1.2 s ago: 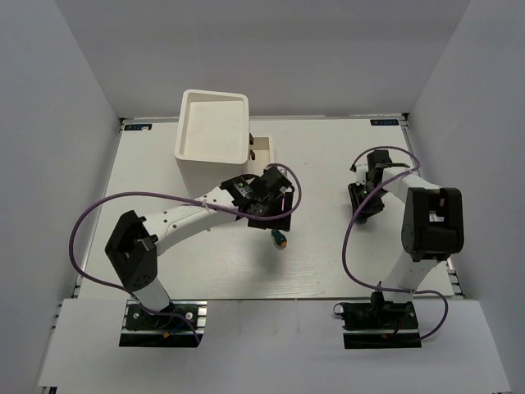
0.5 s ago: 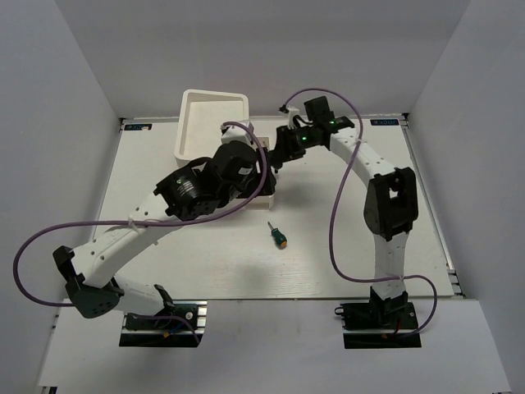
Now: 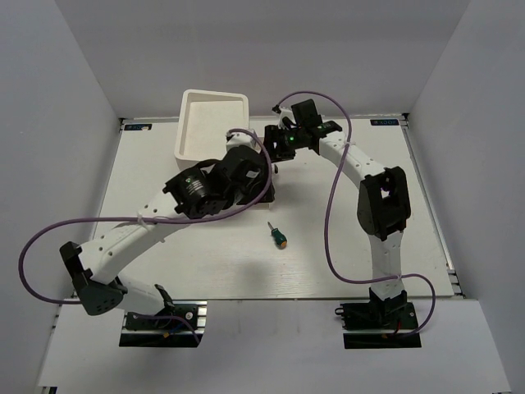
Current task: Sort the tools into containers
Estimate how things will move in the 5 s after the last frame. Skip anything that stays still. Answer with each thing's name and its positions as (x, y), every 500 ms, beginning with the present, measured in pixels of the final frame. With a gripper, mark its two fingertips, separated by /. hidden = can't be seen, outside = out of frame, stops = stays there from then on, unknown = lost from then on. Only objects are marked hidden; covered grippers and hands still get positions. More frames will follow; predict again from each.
green screwdriver with orange cap: (278, 236) (278, 236) (278, 236) (278, 235) (290, 231) hidden hidden (259, 175) (256, 165) stops
robot's left gripper: (250, 191)/(273, 190) (278, 217)/(279, 217) (268, 242)/(287, 243) (270, 241)/(285, 242) (281, 238)/(292, 239) (285, 182)/(297, 183) (257, 168)/(268, 170) (262, 167)/(270, 169) (220, 97)/(230, 96) (127, 143)/(139, 135) (165, 149)/(173, 144)
robot's right gripper: (257, 162)/(267, 162) (289, 161)/(289, 161) (329, 192)/(336, 193) (334, 194)/(341, 196) (335, 196)/(340, 197) (335, 196)/(340, 197) (335, 196)/(340, 197) (334, 194)/(339, 195) (312, 174)/(312, 174) (294, 165)/(296, 164) (273, 167)/(273, 167)

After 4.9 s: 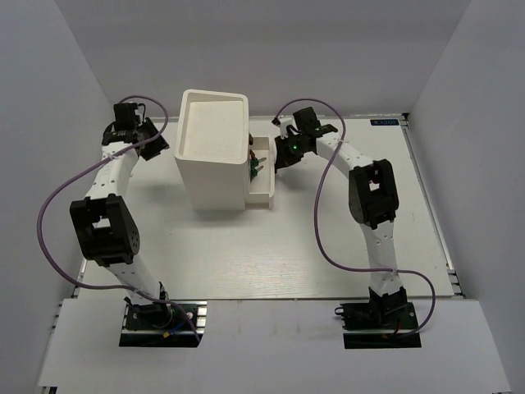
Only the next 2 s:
white drawer with brown handle: (260, 171) (252, 172) (238, 172) stops
robot's left gripper: (159, 152)/(167, 146) (178, 154)/(184, 149) (178, 154)/(184, 149) (167, 167)/(181, 156) (138, 171)/(162, 158)
robot's right gripper: (277, 167)/(277, 167) (266, 168)/(266, 168) (251, 170)/(251, 170) (258, 172)/(260, 171) (305, 171)/(328, 163)

